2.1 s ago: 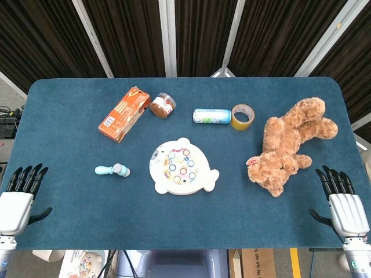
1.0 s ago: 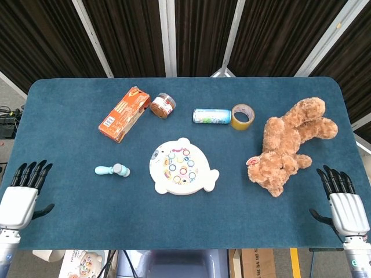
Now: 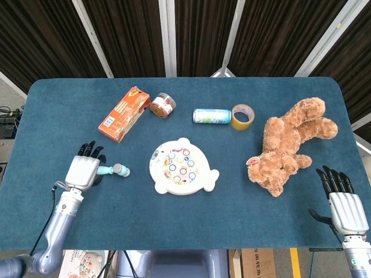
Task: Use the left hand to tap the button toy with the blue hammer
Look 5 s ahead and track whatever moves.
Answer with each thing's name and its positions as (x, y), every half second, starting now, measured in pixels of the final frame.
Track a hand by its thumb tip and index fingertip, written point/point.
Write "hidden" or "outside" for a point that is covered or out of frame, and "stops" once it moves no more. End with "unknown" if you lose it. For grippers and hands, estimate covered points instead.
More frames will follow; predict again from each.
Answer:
light blue toy hammer: (114, 170) (114, 170) (114, 170) (114, 170) (114, 167) (118, 162) (133, 152) (151, 147) (164, 147) (162, 148) (166, 148)
left robot hand: (101, 176)/(105, 159) (111, 175)/(113, 160) (114, 175)/(117, 160) (115, 175)/(117, 160) (115, 171)/(118, 158) (119, 165)/(123, 153) (134, 155)/(138, 143) (153, 151)/(157, 137) (166, 151)/(170, 137) (165, 153)/(169, 139) (169, 152)/(173, 139)

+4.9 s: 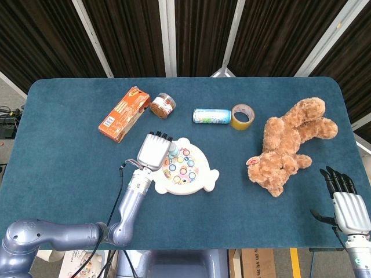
light blue toy hammer: (165, 147) (169, 150) (168, 152) (161, 149) (128, 153) (109, 166) (108, 171) stops
left robot hand: (168, 151)/(172, 138) (172, 155)/(176, 142) (170, 156)/(174, 143) (163, 153)/(167, 141) (129, 157)/(132, 144) (110, 170)/(113, 158) (109, 176)/(112, 164) (109, 178)/(112, 166) (107, 176)/(110, 164) (109, 174)/(112, 161) (106, 178)/(111, 158)

